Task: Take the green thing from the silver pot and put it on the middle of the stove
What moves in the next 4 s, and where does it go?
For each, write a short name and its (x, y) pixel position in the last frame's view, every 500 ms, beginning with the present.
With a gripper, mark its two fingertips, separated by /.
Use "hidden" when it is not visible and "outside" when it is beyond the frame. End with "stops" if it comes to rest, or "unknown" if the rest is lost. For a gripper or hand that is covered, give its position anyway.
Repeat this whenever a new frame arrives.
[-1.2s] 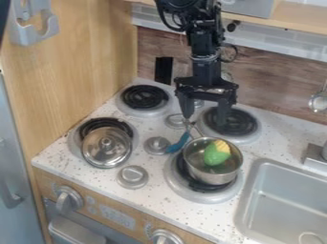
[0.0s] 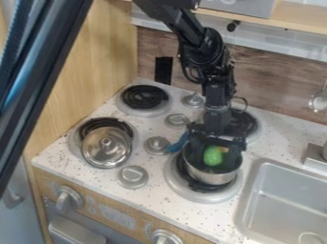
green and yellow toy corn: (216, 153) (220, 140) (207, 83) (178, 89) (166, 105) (159, 117) (157, 121) stops
black robot gripper: (196, 160)/(230, 168) (204, 147)/(232, 154) (193, 90)/(221, 94) (163, 99)/(189, 100) (152, 114)/(176, 115) (146, 126)/(170, 127) (139, 122)/(165, 124) (134, 103)/(162, 107) (139, 93)/(165, 99)

